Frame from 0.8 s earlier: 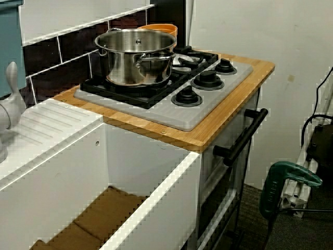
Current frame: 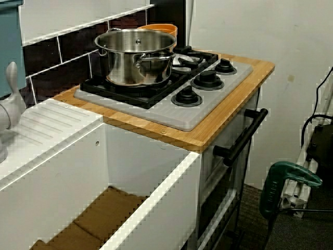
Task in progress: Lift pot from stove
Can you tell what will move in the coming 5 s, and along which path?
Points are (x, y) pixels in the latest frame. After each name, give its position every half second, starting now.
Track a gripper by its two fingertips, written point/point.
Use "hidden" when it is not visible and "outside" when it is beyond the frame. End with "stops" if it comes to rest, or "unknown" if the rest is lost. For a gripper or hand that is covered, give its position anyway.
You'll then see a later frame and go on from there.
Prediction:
orange plastic pot: (157, 40) (157, 40) (157, 40) (157, 40) (157, 40) (157, 40) (157, 40) (157, 40) (157, 37) (160, 30) (162, 23)
black robot gripper: outside outside outside outside (176, 10)/(200, 9) (172, 17)/(197, 16) (166, 28)/(190, 28) (165, 35)/(185, 36) (166, 36)/(183, 38) (171, 29)/(185, 31) (177, 23)/(187, 24)

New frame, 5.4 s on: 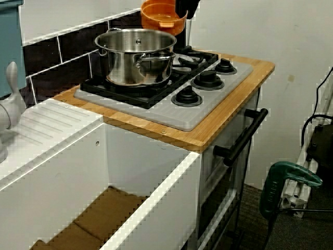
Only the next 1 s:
orange plastic pot: (163, 17) (166, 7) (168, 1)

